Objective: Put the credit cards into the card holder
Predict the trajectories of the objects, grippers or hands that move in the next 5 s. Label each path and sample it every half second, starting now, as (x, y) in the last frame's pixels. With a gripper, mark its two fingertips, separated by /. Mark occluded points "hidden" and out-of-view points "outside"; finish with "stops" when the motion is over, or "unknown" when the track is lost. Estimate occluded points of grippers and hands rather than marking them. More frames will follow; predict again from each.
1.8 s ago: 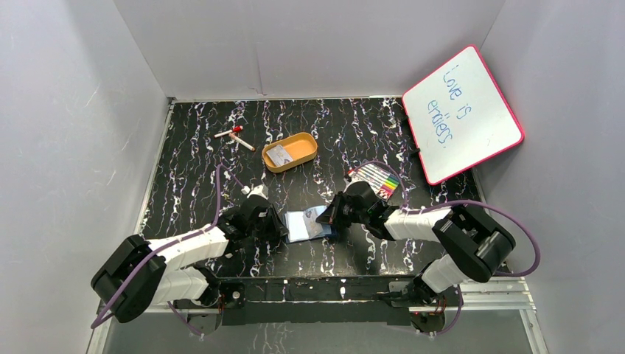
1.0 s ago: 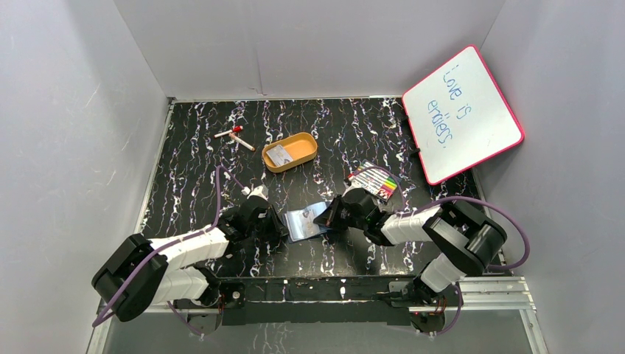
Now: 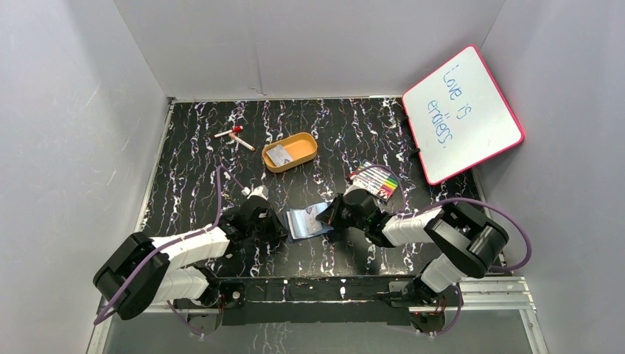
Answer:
silver credit card: (313, 219) (309, 222) (305, 224) stops
robot's left gripper: (286, 231)/(287, 231) (286, 231)/(288, 231) (286, 231)/(288, 231) (286, 231)/(288, 231) (286, 231)/(288, 230) (280, 230)/(282, 230) (278, 215)/(279, 215) (274, 216)/(276, 215) (266, 205)/(274, 202) (250, 182)/(261, 174) (246, 197)/(259, 190)
robot's right gripper: (317, 217)/(317, 217) (313, 219)/(313, 219) (309, 222)/(312, 222) (305, 224)/(312, 224) (300, 226)/(307, 226) (300, 224)/(315, 223) (322, 209)/(339, 207) (328, 224)/(344, 224) (327, 218)/(343, 218) (312, 164)/(327, 164) (289, 137)/(302, 136)

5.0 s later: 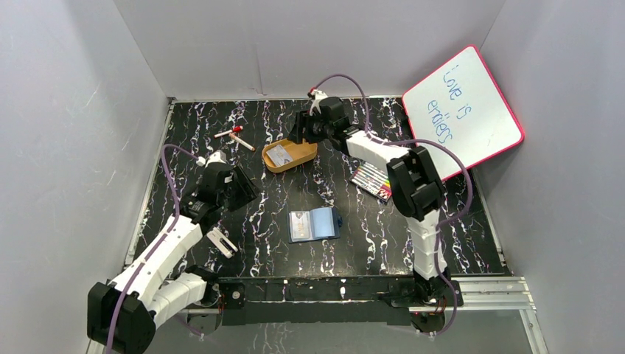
silver credit card: (279, 155) (279, 155) (279, 155) (280, 155) (282, 153) (285, 151) (286, 148) (293, 150) (308, 158) (313, 166) (310, 169)
robot's left gripper: (246, 197)/(259, 190) (246, 200)/(259, 193) (246, 200)/(259, 194) (246, 200)/(259, 194) (247, 200)/(259, 194) (247, 200)/(259, 194) (247, 200)/(259, 194) (246, 198)/(258, 191) (255, 180)/(267, 170) (287, 172)/(293, 165) (303, 167)/(305, 164)
robot's right gripper: (289, 137)/(302, 136) (282, 149)/(295, 146) (278, 155)/(289, 152) (282, 153)/(288, 152) (287, 151)/(290, 150) (290, 146)/(291, 146) (291, 144)/(291, 144) (291, 140)/(291, 140) (307, 142)/(307, 142) (320, 162)/(320, 162) (316, 163)/(316, 163)

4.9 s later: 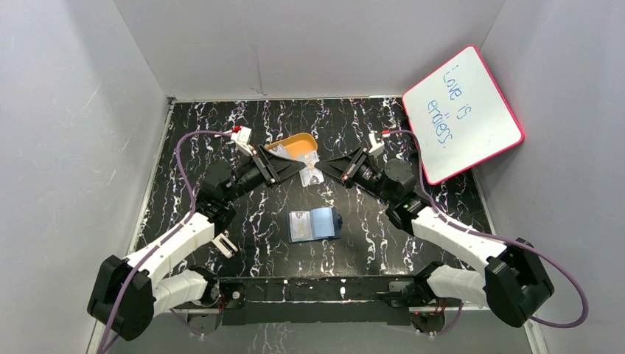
silver credit card: (311, 169) (308, 169) (311, 176) (311, 177) (317, 180) (334, 188) (349, 203) (344, 211) (338, 218) (337, 221) (337, 223)
robot's left gripper: (303, 167)/(305, 164) (305, 166)/(305, 166) (306, 172)/(306, 171) (307, 174)/(307, 173) (308, 175)/(308, 175) (294, 197)/(306, 193) (305, 215)/(329, 217) (299, 219)/(322, 223) (292, 227)/(306, 228) stops
robot's right gripper: (316, 163)/(316, 163) (313, 164)/(313, 164) (314, 174)/(315, 174) (317, 176)/(318, 177) (317, 178)/(317, 178) (340, 187)/(340, 187) (355, 200)/(355, 200) (349, 209)/(349, 209) (340, 219)/(340, 219) (342, 219)/(342, 219) (342, 224)/(342, 224)

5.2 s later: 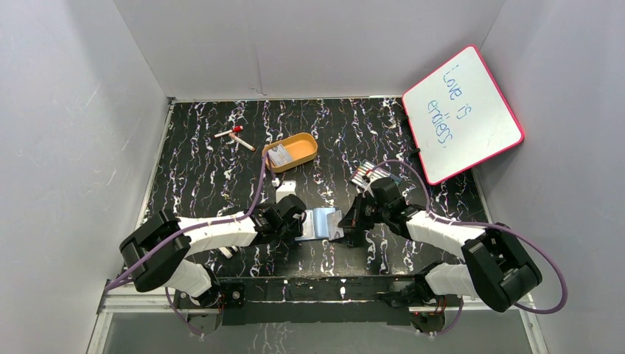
silver credit card: (335, 225) (325, 222) (317, 216) (327, 215) (340, 217) (341, 216) (342, 216) (339, 217) (335, 218) (334, 219) (340, 218)
robot's left gripper: (294, 227)/(302, 227) (295, 227)/(302, 227) (295, 227)/(301, 227) (295, 227)/(300, 227) (295, 227)/(300, 227) (295, 227)/(300, 227) (295, 227)/(300, 227) (295, 227)/(300, 227) (295, 227)/(300, 227) (289, 226)/(295, 226) (287, 216)/(293, 216)
robot's right gripper: (339, 224)/(339, 224) (327, 225)/(327, 225) (319, 213)/(319, 213) (340, 213)/(340, 213) (344, 217)/(344, 217) (345, 216)/(345, 216) (346, 215)/(346, 215) (343, 216)/(343, 216) (337, 215)/(337, 215) (336, 217)/(336, 217) (342, 217)/(342, 217)

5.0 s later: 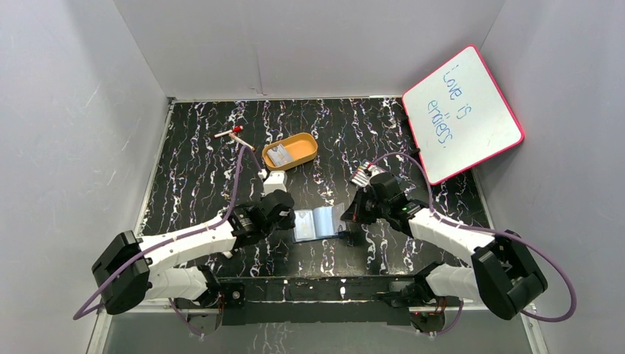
silver credit card: (340, 218) (336, 214) (326, 216) (321, 218) stops
robot's left gripper: (288, 215)/(294, 215) (293, 214)/(297, 214) (294, 221)/(298, 221) (291, 226)/(295, 226) stops
robot's right gripper: (343, 217)/(343, 217) (329, 208)/(329, 208) (320, 214)/(320, 214) (324, 217)/(324, 217) stops

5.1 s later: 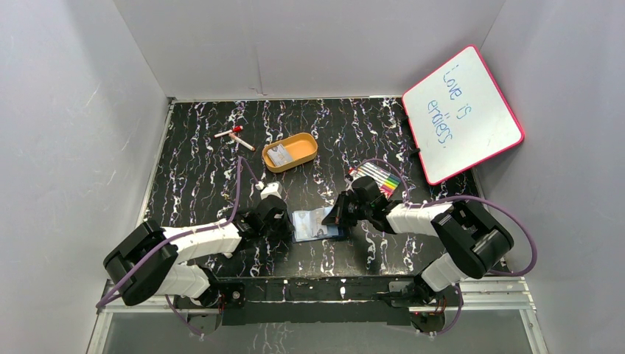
silver credit card: (319, 222) (317, 223) (313, 224) (311, 227) (308, 227) stops
robot's left gripper: (291, 228)/(294, 227) (291, 228)/(294, 227) (291, 228)/(294, 227) (291, 228)/(294, 227) (292, 229)/(294, 229) (295, 231)/(297, 230) (282, 229)/(284, 228) (263, 206)/(274, 204) (245, 208)/(262, 203) stops
robot's right gripper: (324, 222)/(324, 222) (320, 223)/(320, 223) (316, 224)/(316, 224) (312, 227)/(315, 228) (311, 227)/(316, 228) (305, 226)/(310, 227) (311, 221)/(321, 223) (300, 163)/(311, 163) (284, 147)/(297, 146) (283, 153)/(296, 152) (284, 153)/(293, 152)

